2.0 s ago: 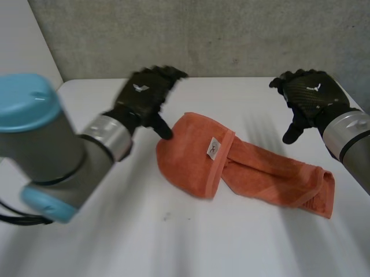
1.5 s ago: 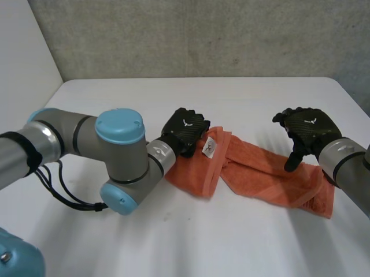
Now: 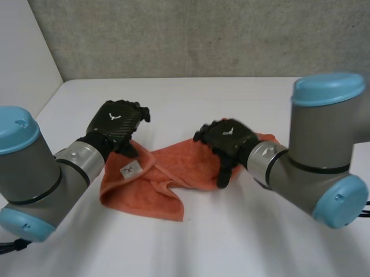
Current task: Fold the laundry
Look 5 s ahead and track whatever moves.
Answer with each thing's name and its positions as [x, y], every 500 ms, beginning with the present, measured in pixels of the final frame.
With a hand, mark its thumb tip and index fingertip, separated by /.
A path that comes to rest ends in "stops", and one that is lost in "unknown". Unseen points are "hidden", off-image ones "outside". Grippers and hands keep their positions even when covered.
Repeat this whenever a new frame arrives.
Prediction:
orange towel: [184, 169] [185, 169] [186, 169] [187, 169] [187, 169] [187, 169] [186, 159] [177, 148] [177, 162] [186, 173] [205, 171]
left robot hand: [136, 155]/[148, 119] [153, 163]/[161, 127] [144, 163]/[149, 127] [121, 156]/[126, 121] [141, 158]/[145, 123] [122, 155]/[128, 131] [118, 111]/[124, 90] [118, 61]/[120, 41] [112, 98]/[114, 82] [106, 132]/[108, 118] [99, 130]/[102, 115]
right robot hand: [221, 185]/[195, 138] [234, 187]/[210, 139] [241, 189]/[218, 141] [242, 192]/[218, 145] [242, 193]/[219, 147] [243, 190]/[220, 144] [246, 176]/[227, 130] [239, 168]/[228, 142] [251, 161]/[239, 139] [271, 153]/[257, 131] [295, 145]/[281, 127]

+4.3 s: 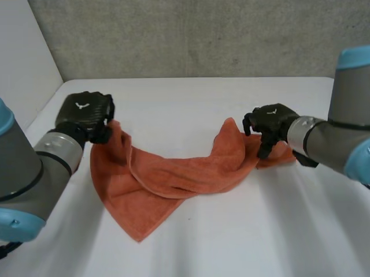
orange towel: [179, 174] [197, 172] [215, 170] [220, 171] [216, 175] [213, 179] [209, 167] [205, 146] [203, 140] [200, 143] [198, 147]
left robot hand: [109, 133]/[110, 119] [102, 131]/[104, 116] [95, 129]/[98, 113] [96, 133]/[99, 117] [102, 140]/[105, 125] [108, 147]/[111, 133] [110, 148]/[114, 134] [110, 145]/[115, 131] [112, 156]/[119, 137] [116, 178]/[125, 151] [120, 199]/[131, 164]
right robot hand: [262, 156]/[247, 133] [285, 148]/[272, 129] [309, 140]/[296, 124] [310, 144]/[297, 128] [297, 157]/[283, 138] [283, 169]/[270, 148] [277, 170]/[265, 151] [275, 163]/[266, 151] [272, 159]/[265, 149] [269, 157]/[262, 147] [265, 155]/[260, 145]

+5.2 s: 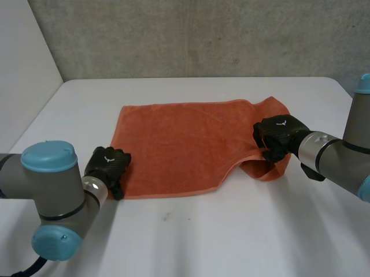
orange towel: [198, 147] [198, 145] [201, 137] [204, 140] [203, 140] [202, 140] [207, 136] [204, 117] [203, 122] [204, 134] [204, 143]
left robot hand: [119, 197]/[129, 160] [120, 183]/[129, 153] [108, 164]/[116, 135] [100, 152]/[107, 124] [93, 148]/[99, 120] [87, 144]/[93, 117] [78, 138]/[83, 117] [88, 99]/[93, 80] [89, 108]/[95, 86] [86, 130]/[93, 106] [84, 148]/[92, 121]
right robot hand: [265, 155]/[259, 145] [265, 156]/[259, 146] [269, 151]/[263, 140] [283, 167]/[279, 142] [278, 174]/[276, 148] [261, 173]/[261, 152] [290, 138]/[283, 124] [312, 93]/[302, 77] [312, 113]/[303, 90] [309, 149]/[301, 118] [307, 177]/[300, 141]

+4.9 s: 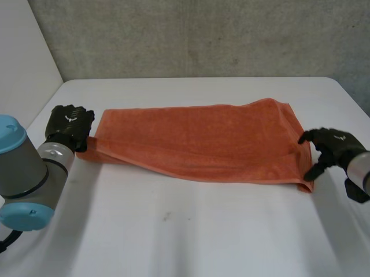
orange towel: [204, 143] [205, 144] [206, 145] [206, 145] [206, 140] [210, 154] [213, 156] [213, 150] [213, 149] [215, 149] [245, 154]
left robot hand: [84, 148]/[92, 121] [83, 149]/[91, 121] [82, 149]/[90, 121] [81, 150]/[89, 122] [81, 150]/[89, 123] [68, 175]/[77, 156] [86, 148]/[94, 128] [105, 131]/[114, 90] [110, 154]/[121, 103] [111, 156]/[121, 106] [109, 157]/[119, 106]
right robot hand: [306, 178]/[300, 141] [307, 170]/[302, 142] [308, 161]/[303, 142] [305, 175]/[299, 153] [316, 167]/[313, 151] [346, 179]/[340, 170] [332, 152]/[319, 136] [314, 132]/[306, 95] [328, 175]/[320, 151] [335, 164]/[332, 154] [338, 115]/[331, 98]

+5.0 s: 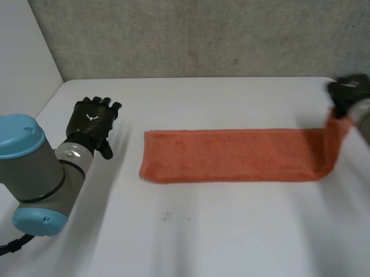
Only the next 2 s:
orange towel: [245, 154] [206, 155] [206, 155] [171, 155] [181, 156]
left robot hand: [109, 157]/[119, 106] [110, 158]/[120, 107] [157, 156]/[175, 104] [123, 148]/[131, 95] [160, 170]/[169, 123]
right robot hand: [338, 115]/[331, 98] [177, 181]/[148, 145] [271, 172]/[263, 155] [160, 185]/[136, 160] [204, 162]/[191, 118]

